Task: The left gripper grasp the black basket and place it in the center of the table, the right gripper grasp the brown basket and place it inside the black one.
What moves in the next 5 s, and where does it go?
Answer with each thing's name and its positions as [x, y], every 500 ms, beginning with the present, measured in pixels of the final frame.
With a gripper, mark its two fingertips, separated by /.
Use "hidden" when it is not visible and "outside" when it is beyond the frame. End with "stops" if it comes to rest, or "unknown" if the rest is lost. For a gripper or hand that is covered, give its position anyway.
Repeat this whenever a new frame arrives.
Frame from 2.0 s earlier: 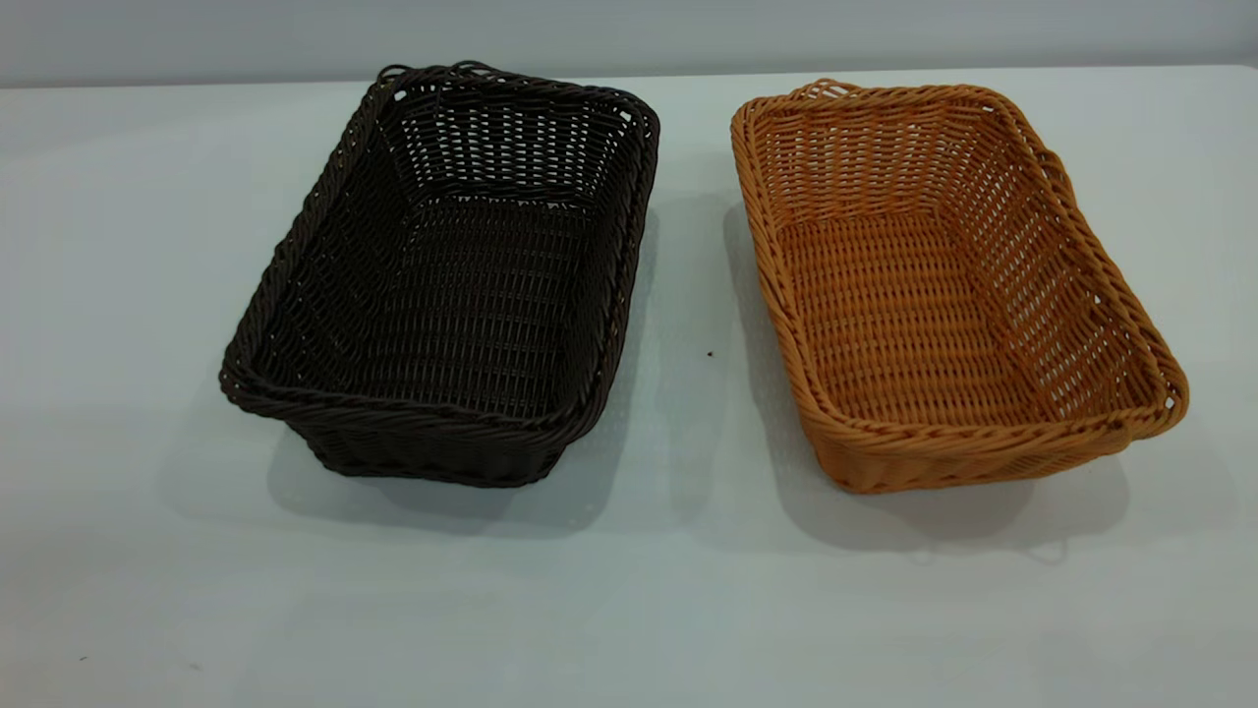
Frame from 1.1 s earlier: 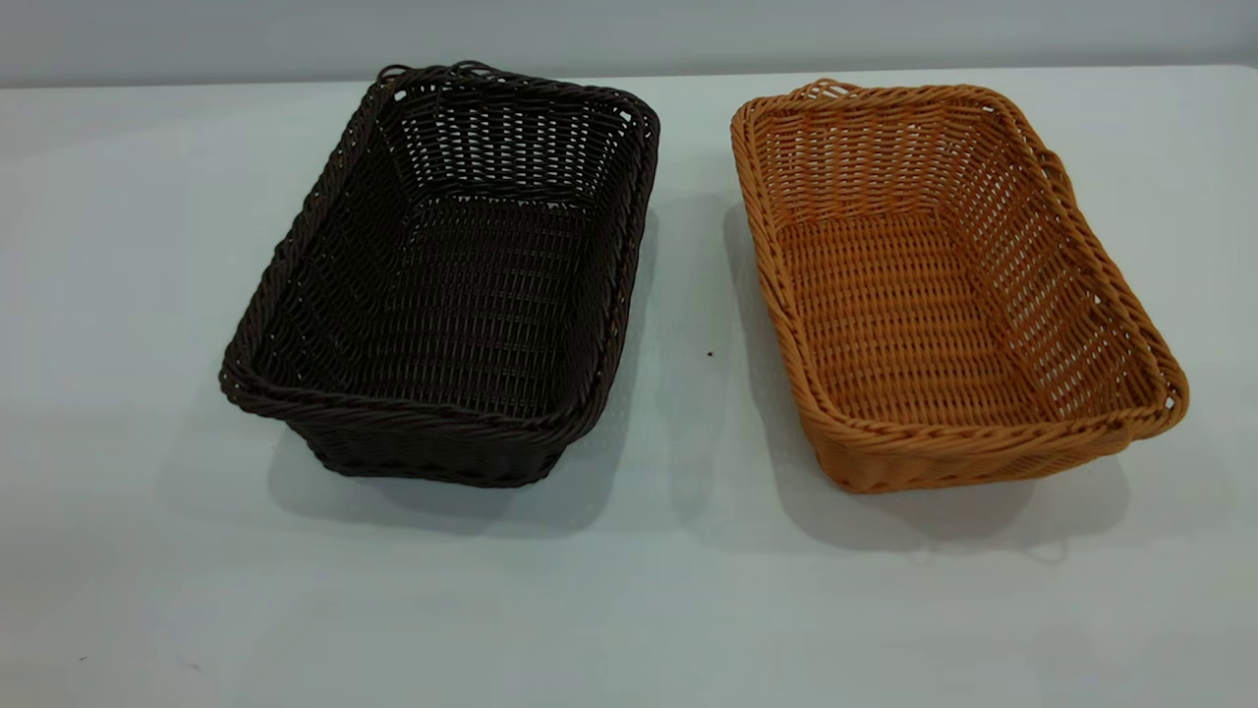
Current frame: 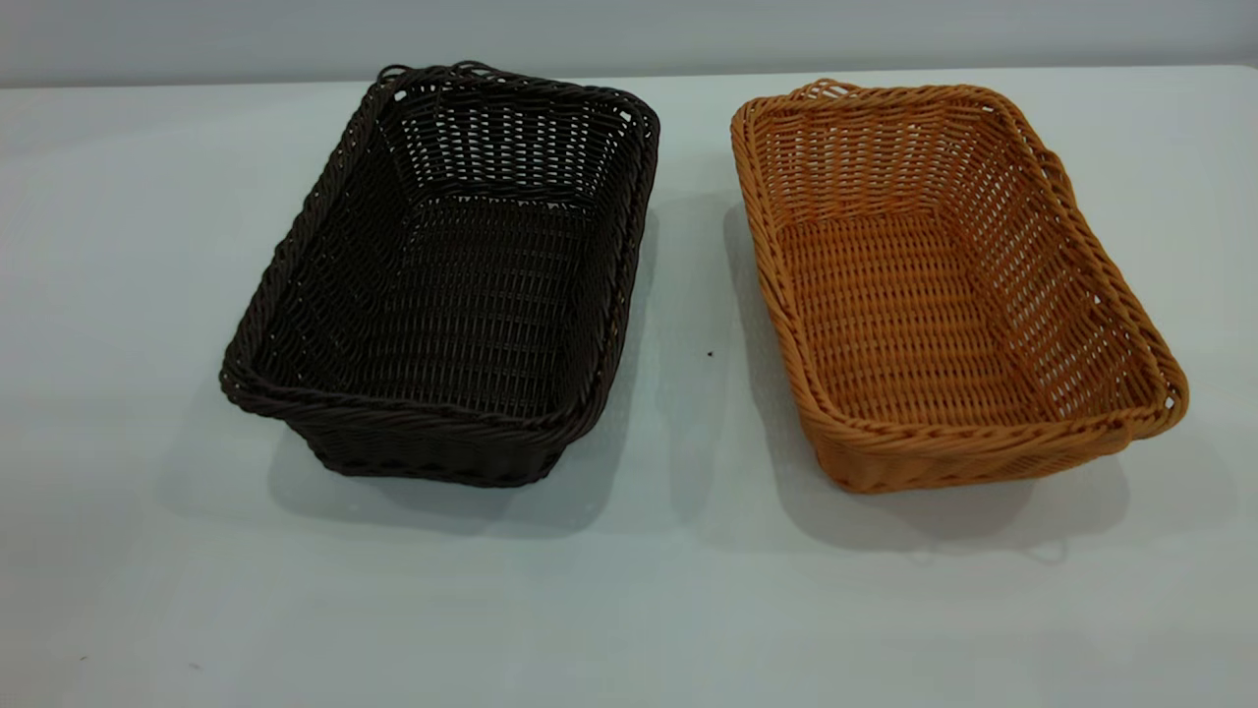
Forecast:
black wicker basket: [452, 277] [452, 277] [452, 277] [452, 277] [452, 277] [452, 277] [454, 277] [450, 307] [488, 293] [570, 301] [587, 336]
brown wicker basket: [943, 287] [943, 287] [943, 287] [943, 287] [938, 289] [936, 291] [936, 291] [968, 236] [948, 107] [932, 6] [935, 0]
robot's left gripper: outside outside outside outside outside/[10, 53] [206, 152]/[296, 154] [343, 299]/[409, 307] [367, 296]/[390, 301] [413, 232]/[428, 247] [578, 205]/[580, 229] [611, 222]/[610, 247]
robot's right gripper: outside outside [1020, 266]/[1104, 374] [846, 379]/[900, 482] [906, 442]/[954, 532] [916, 450]/[959, 540] [918, 453]/[958, 537] [948, 460]/[958, 480] [1009, 160]/[1017, 178] outside/[1034, 16] outside

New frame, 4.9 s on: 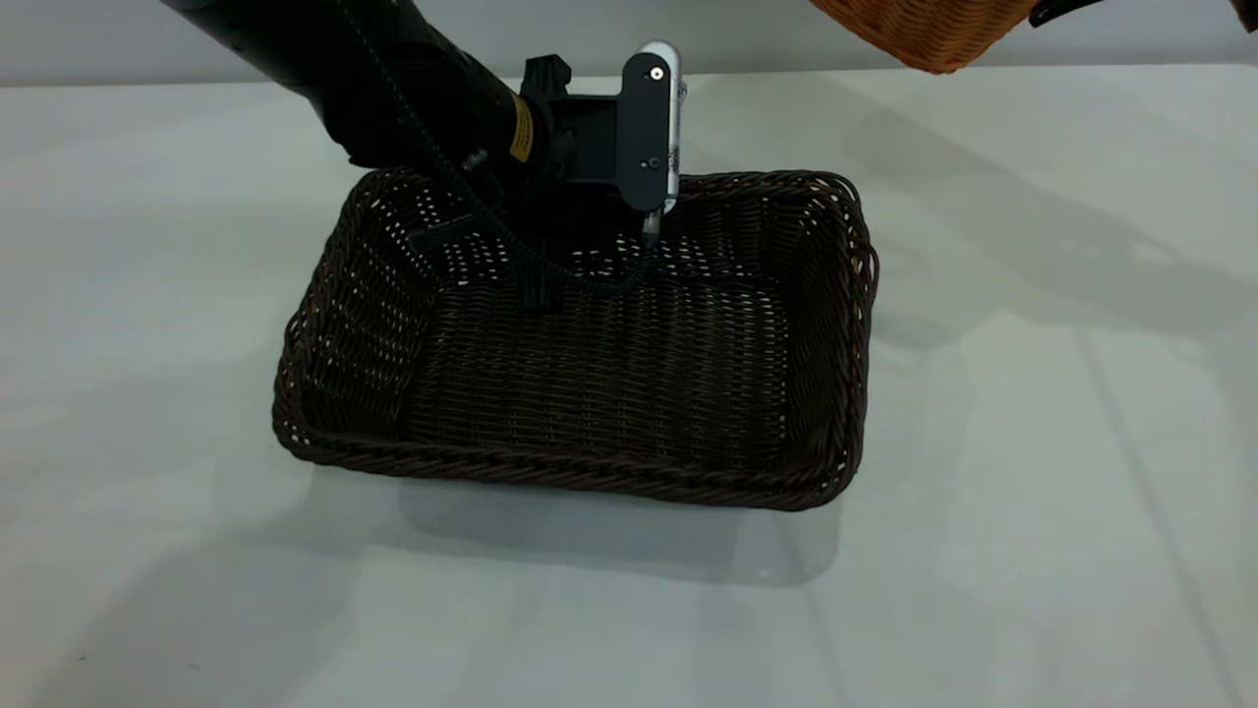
black wicker basket: [584, 336] [603, 332] [640, 317] [663, 304] [668, 294] [670, 291] [670, 291] [669, 292] stops
brown wicker basket: [932, 0] [953, 0] hidden hidden hidden [973, 0] [779, 45] [663, 156] [654, 239] stops
robot's left gripper: [611, 222]/[610, 247] [632, 203]/[633, 252] [644, 188]/[651, 243] [665, 149]/[684, 200] [679, 49]/[702, 104] outside outside outside outside outside outside
robot's right gripper: outside outside outside outside outside outside [950, 39]/[966, 48] [870, 202]/[886, 206] [859, 253]/[888, 260] [836, 237]/[900, 256] [933, 41]/[1009, 53]

